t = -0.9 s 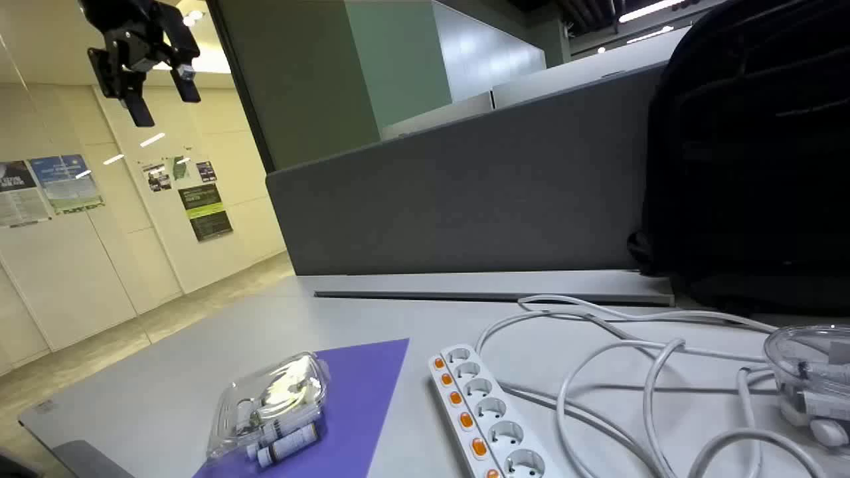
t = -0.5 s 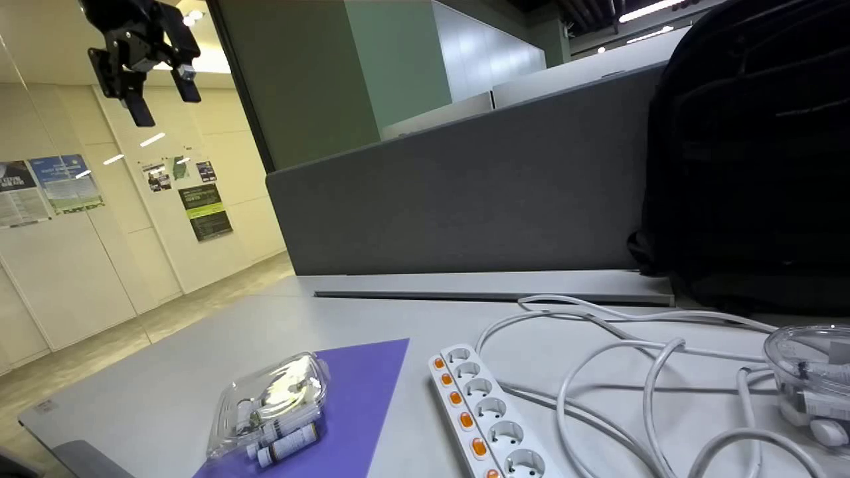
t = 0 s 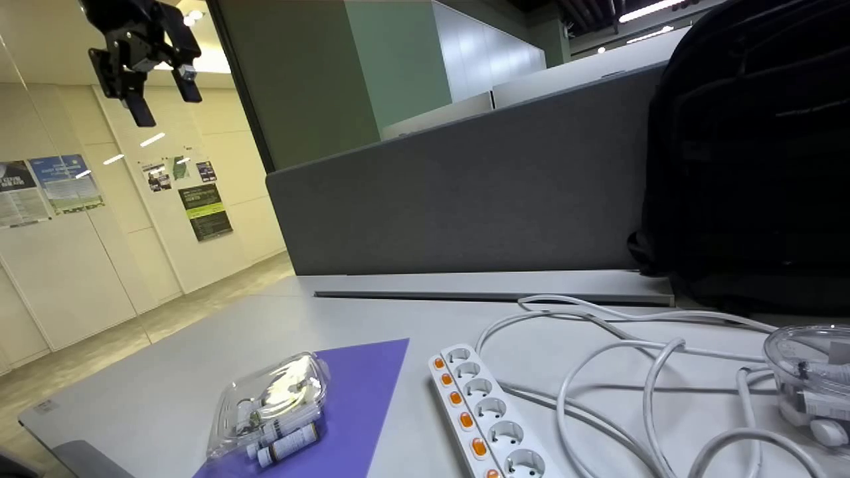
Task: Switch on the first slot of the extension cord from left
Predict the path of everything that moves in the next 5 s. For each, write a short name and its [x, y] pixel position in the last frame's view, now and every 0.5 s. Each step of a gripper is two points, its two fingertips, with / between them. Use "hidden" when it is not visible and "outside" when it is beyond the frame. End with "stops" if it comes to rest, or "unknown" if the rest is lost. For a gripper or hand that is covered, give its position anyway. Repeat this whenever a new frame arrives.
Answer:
black two-finger robot gripper: [147, 125]/[193, 101] [212, 125]/[253, 100] [271, 163]/[312, 144] [329, 205]/[371, 191] [366, 236]/[403, 228] [384, 258]/[412, 254] [400, 280]/[419, 279] [413, 303]/[425, 301] [422, 322]/[429, 319] [422, 329]/[428, 327] [422, 337]/[428, 335]

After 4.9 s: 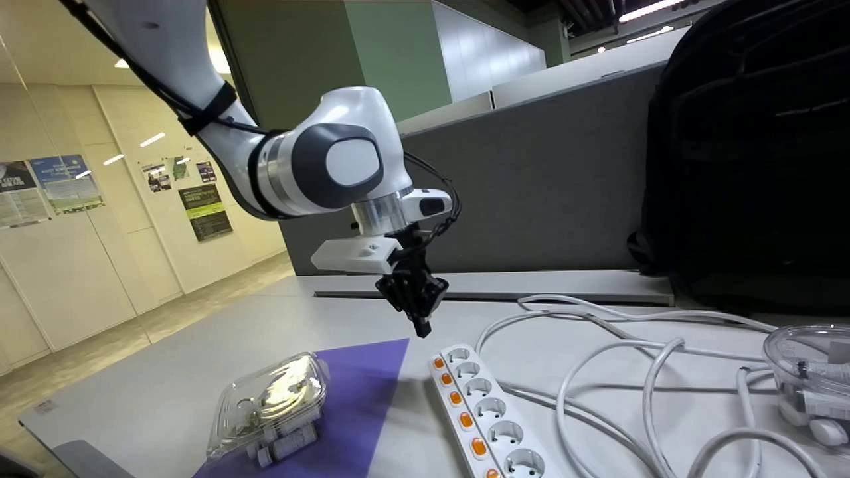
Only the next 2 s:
black two-finger robot gripper: [421, 336]/[428, 333] [427, 346]/[433, 344] [432, 357]/[439, 354] stops

